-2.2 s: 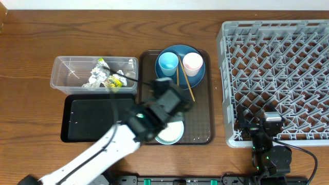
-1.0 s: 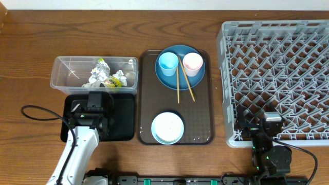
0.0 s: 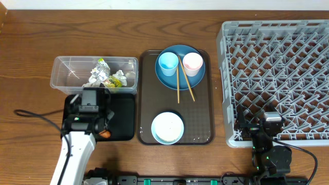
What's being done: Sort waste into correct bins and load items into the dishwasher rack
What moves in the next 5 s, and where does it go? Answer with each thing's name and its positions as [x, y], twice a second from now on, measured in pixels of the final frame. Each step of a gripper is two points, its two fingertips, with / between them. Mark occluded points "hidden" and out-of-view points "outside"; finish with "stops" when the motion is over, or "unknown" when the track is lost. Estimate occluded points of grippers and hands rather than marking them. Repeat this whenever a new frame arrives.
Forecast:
left gripper: [104, 109]/[99, 124] [130, 95]/[135, 107] [156, 108]/[159, 122] [172, 118]/[175, 132] [176, 119]/[184, 131] [176, 123]/[186, 132] [176, 125]/[186, 132] [177, 126]/[186, 131] [180, 128]/[184, 130] [180, 127]/[183, 129] [180, 125]/[183, 127]

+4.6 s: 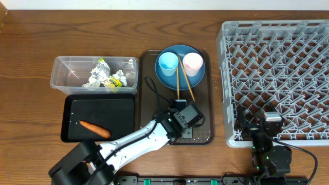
light blue bowl: hidden [166, 124] [150, 122] [125, 116] [109, 113] [106, 111] [110, 106] [113, 104] [110, 102] [107, 102] [107, 102]
white rice: hidden hidden hidden [113, 115] [107, 115] [102, 114] [106, 113] [109, 113] [108, 116] stops
left gripper: [180, 127]/[183, 129] [179, 125]/[183, 127] [163, 119]/[166, 121] [136, 109]/[139, 111] [115, 103]/[118, 103] [108, 104]/[110, 101] [110, 101]/[112, 98] [111, 99]/[113, 97] [107, 98]/[108, 95] [102, 97]/[103, 94] [102, 98]/[104, 95]

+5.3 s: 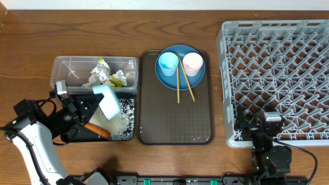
light blue bowl: [107, 102] [104, 102] [103, 108] [103, 109] [107, 110] [124, 113] [146, 119] [151, 122] stops
left gripper: [102, 98]/[104, 95] [100, 96]/[101, 93] [98, 101]/[100, 98] [99, 102]/[101, 99] [110, 104]/[112, 102] [132, 107]/[135, 106] [157, 115]/[161, 114] [163, 117]/[167, 117] [165, 119]/[168, 119] [162, 119]/[171, 120] [165, 116]/[175, 121]

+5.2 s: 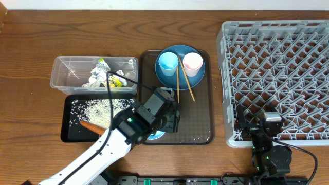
left gripper: [166, 115]/[177, 122] [166, 114]/[178, 122] [161, 108]/[173, 117] [146, 92]/[154, 105] [136, 85]/[142, 101] stops
right gripper: [240, 107]/[272, 105] [240, 107]/[272, 105] [240, 107]/[272, 105] [240, 107]/[272, 105] [240, 107]/[272, 105] [240, 107]/[272, 105] [239, 108]/[271, 106] [242, 102]/[267, 101] [247, 93]/[263, 95] [232, 90]/[246, 92] [211, 89]/[223, 89]

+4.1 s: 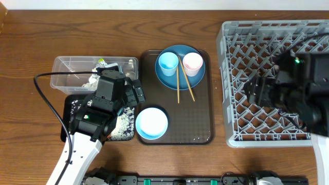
wooden chopstick: [187, 78] [187, 78] [187, 78] [187, 78] [188, 80] [190, 82] [191, 78] [205, 66] [237, 56] [242, 60] [237, 69]
right gripper: [248, 91]/[262, 94] [227, 90]/[240, 91] [205, 89]/[217, 88] [184, 87]/[195, 85] [187, 89]/[195, 88] [190, 91]/[195, 90] [193, 89]/[197, 88] [207, 84]/[211, 83] [238, 75]/[242, 75] [242, 78]/[247, 77] [237, 86]/[242, 85]

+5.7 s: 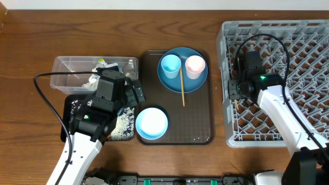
wooden chopstick: [182, 84] [182, 84] [182, 84] [182, 84] [182, 84] [182, 84] [182, 84] [183, 82] [190, 73] [198, 63] [220, 72]
right gripper: [232, 90]/[242, 89] [218, 92]/[229, 91] [204, 93]/[215, 92] [191, 96]/[203, 94] [186, 100]/[196, 99] [181, 102]/[190, 101] [181, 101]/[186, 101] [183, 102]/[187, 101] [193, 98]/[196, 97] [204, 94]/[208, 92] [226, 98]/[230, 97]

